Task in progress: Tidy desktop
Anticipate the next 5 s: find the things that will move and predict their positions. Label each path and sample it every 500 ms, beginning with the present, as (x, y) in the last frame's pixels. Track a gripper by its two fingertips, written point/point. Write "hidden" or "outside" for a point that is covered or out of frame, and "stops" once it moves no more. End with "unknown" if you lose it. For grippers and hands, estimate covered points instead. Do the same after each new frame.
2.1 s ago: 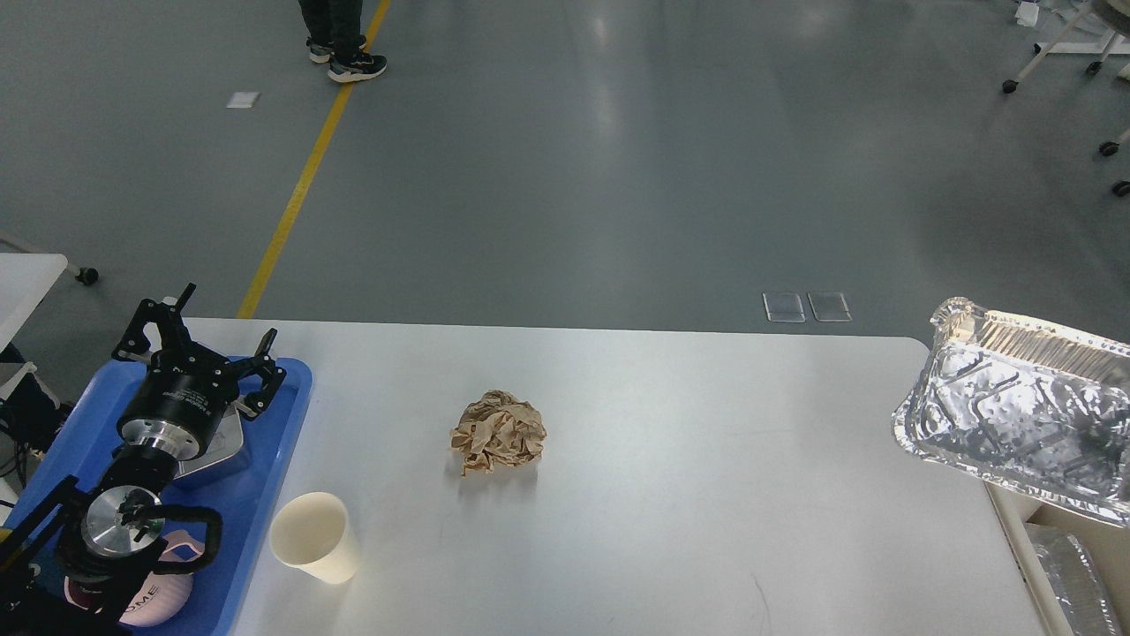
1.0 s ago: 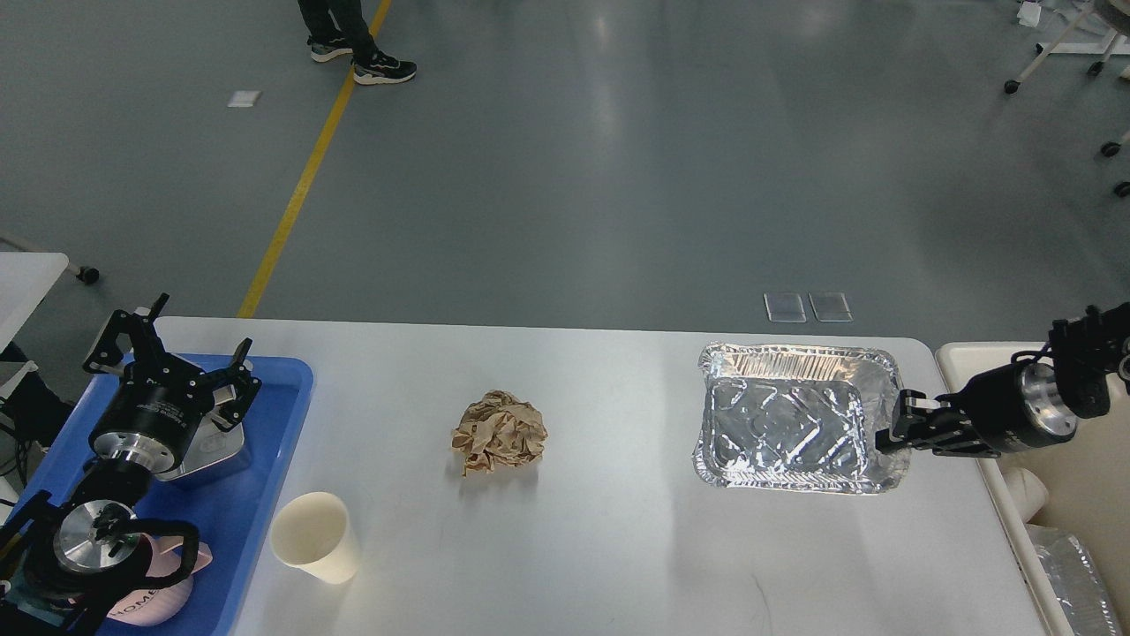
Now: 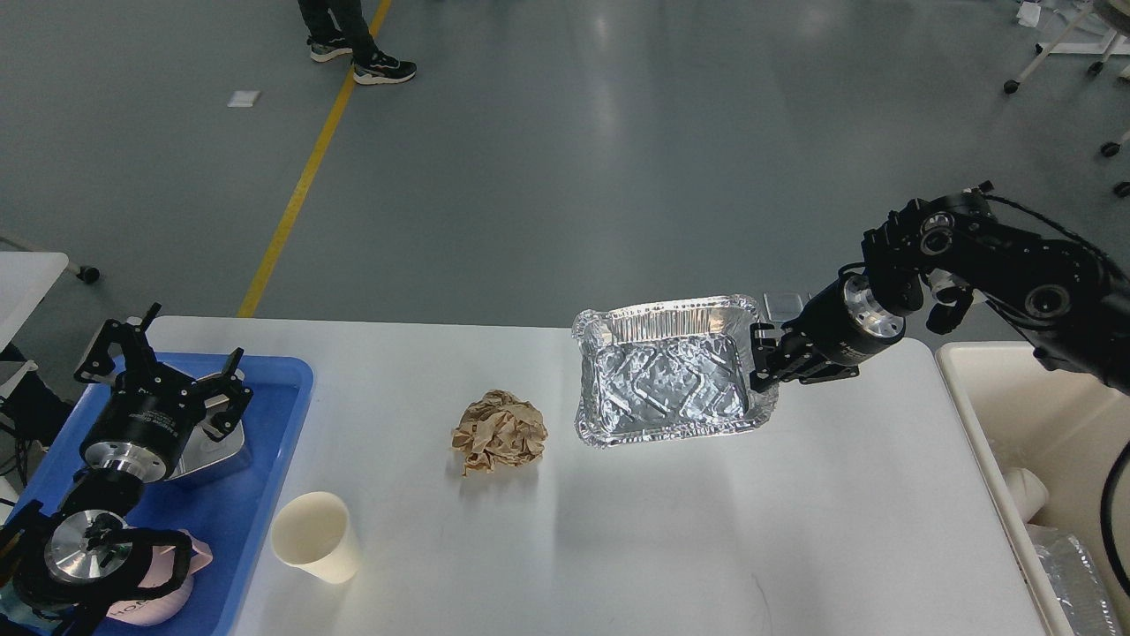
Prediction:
aluminum foil tray: (673, 369) (686, 369) (692, 365) (681, 355) (668, 335) (659, 319) (661, 322) (662, 321) (664, 322) (668, 321) (677, 320)
robot's left gripper: (161, 309)/(235, 350) (134, 298)/(213, 337) (103, 276)/(183, 319) (170, 297)/(241, 340) (170, 308)/(239, 350) (172, 306)/(214, 367) (129, 315)/(108, 387) (81, 357)/(19, 410) (112, 369)/(50, 409) (212, 415)/(154, 448) (291, 495)/(232, 515)
robot's right gripper: (747, 380)/(747, 380) (759, 384)/(759, 384) (773, 383)/(773, 383) (759, 383)/(759, 383) (733, 357)/(733, 357) (729, 368)/(729, 368) (731, 370)/(731, 370) (733, 369)/(733, 369) (734, 370)/(734, 370) (740, 369)/(740, 369) (748, 368)/(748, 368)

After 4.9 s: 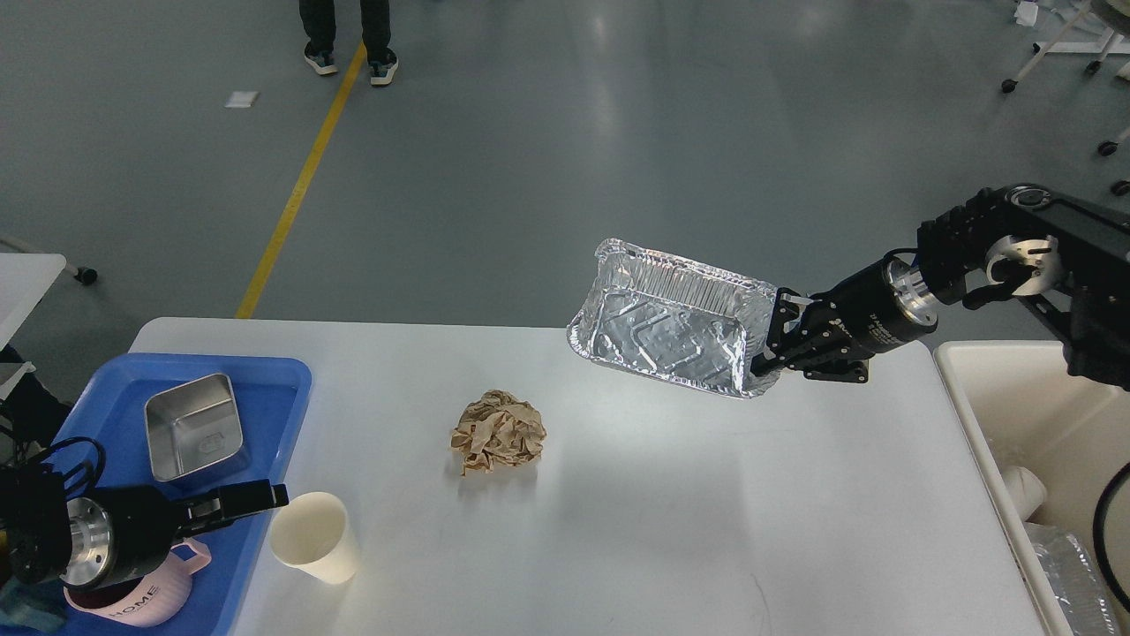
white paper cup: (314, 537) (314, 537) (317, 538) (326, 542) (302, 529) (238, 430) (252, 350) (395, 283) (544, 251) (667, 285) (714, 320)
robot's left gripper: (285, 489)/(226, 510) (294, 515)/(246, 531) (301, 534)/(282, 540) (293, 529)/(293, 529) (266, 510)/(266, 510) (200, 407)/(200, 407) (198, 322)/(196, 322) (372, 233)/(370, 234) (522, 201)/(520, 202) (647, 261)/(643, 261) (692, 299)/(686, 298)

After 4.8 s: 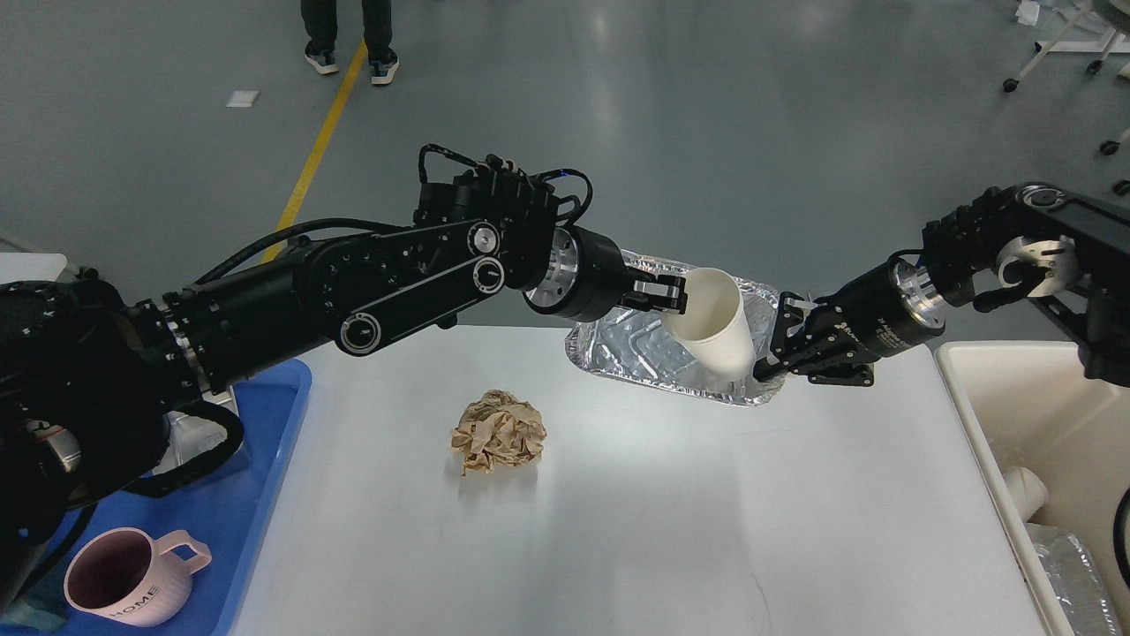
white paper cup: (710, 323) (722, 314) (731, 311) (737, 311) (742, 311) (742, 316) (742, 324) stops
robot's left gripper: (687, 296)/(682, 295) (695, 285)/(685, 284) (716, 270)/(660, 264) (727, 232)/(665, 232) (627, 148)/(568, 155) (306, 199)/(242, 210) (221, 393)/(154, 410) (217, 424)/(153, 442) (304, 407)/(245, 427) (404, 373)/(349, 385) (482, 419)/(427, 411)

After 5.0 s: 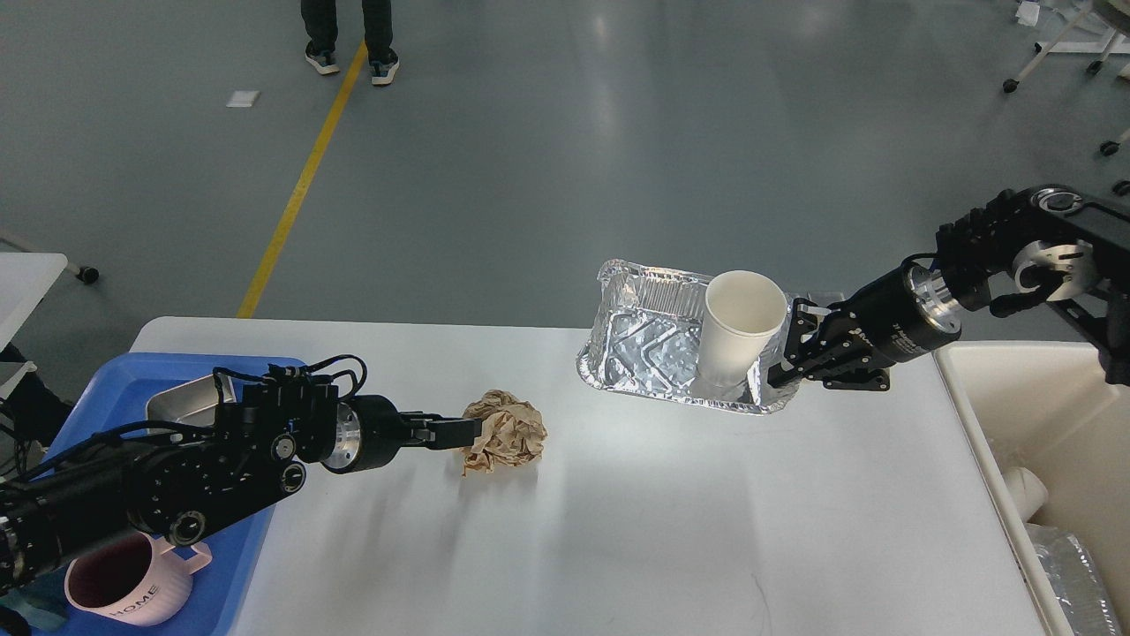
aluminum foil tray: (689, 337) (691, 335) (692, 335) (692, 336) (692, 337) (691, 336) (686, 335) (681, 339) (680, 339) (681, 352) (730, 355)
white paper cup: (742, 327) (745, 326) (747, 325) (745, 326) (744, 327) (740, 324) (736, 324) (731, 325) (726, 321) (716, 331) (758, 340)
crumpled brown paper: (500, 433) (502, 433) (511, 434) (454, 411) (379, 383) (236, 344) (320, 255) (502, 205) (616, 310) (635, 357) (680, 356)
robot's left gripper: (482, 419)/(427, 412) (500, 426)/(463, 417) (474, 443)/(474, 443) (474, 408)/(474, 408) (352, 389)/(352, 389) (161, 379)/(160, 379) (278, 248)/(276, 247) (469, 218)/(466, 217) (594, 278)/(588, 275) (640, 268)/(579, 250) (503, 73)/(469, 128)
robot's right gripper: (765, 378)/(765, 378) (768, 377)/(768, 377) (768, 377)/(768, 377) (769, 379)/(769, 379) (768, 379)/(768, 379) (771, 377)/(771, 377) (768, 374)/(768, 374) (759, 375)/(759, 375) (758, 371)/(758, 371) (758, 372)/(758, 372) (801, 379)/(801, 379)

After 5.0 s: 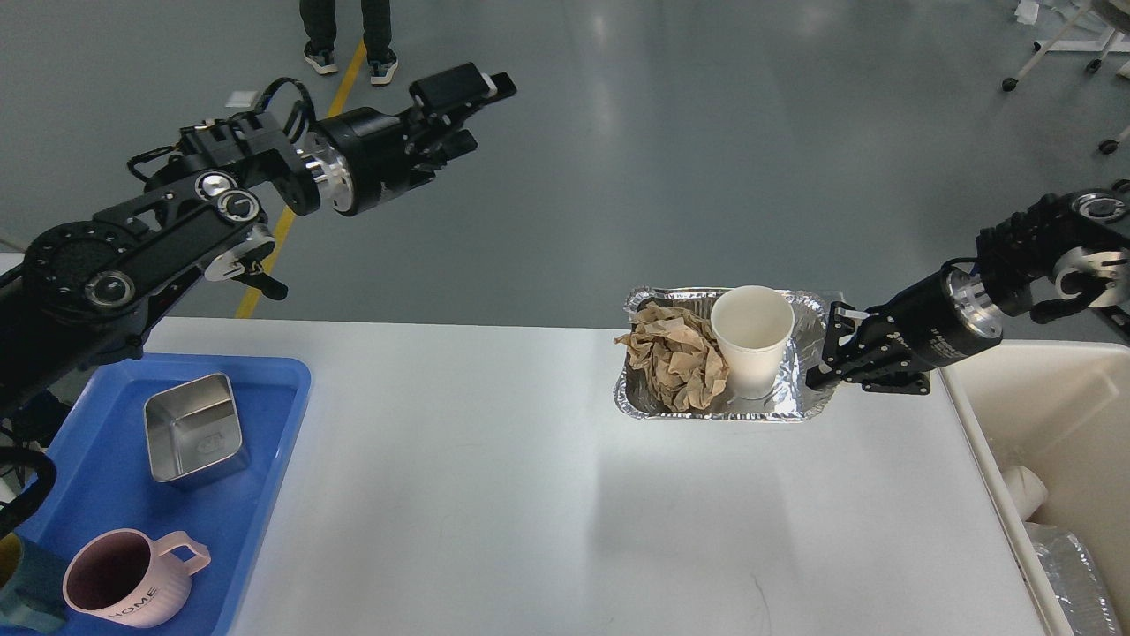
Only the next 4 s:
aluminum foil tray: (724, 355) (913, 357) (1068, 377) (1122, 487) (1112, 594) stops
white paper cup: (752, 339) (945, 352) (1047, 359) hidden (1080, 620) (1081, 620) (1081, 620) (1081, 620) hidden
crumpled brown paper: (674, 357) (864, 338) (1037, 349) (1094, 460) (1063, 563) stops
robot's left gripper: (515, 81)/(478, 132) (312, 87)/(330, 161) (277, 169)/(299, 236) (280, 180)/(307, 245) (288, 191)/(330, 254) (277, 216)/(336, 267) (266, 233)/(327, 280) (231, 252)/(304, 292) (201, 282)/(286, 317)
robot's right gripper: (798, 379)/(798, 379) (956, 387)/(956, 387) outside outside outside (1085, 290)/(1051, 358) (1029, 204)/(965, 260) (896, 209)/(821, 236) (877, 247)/(799, 275)

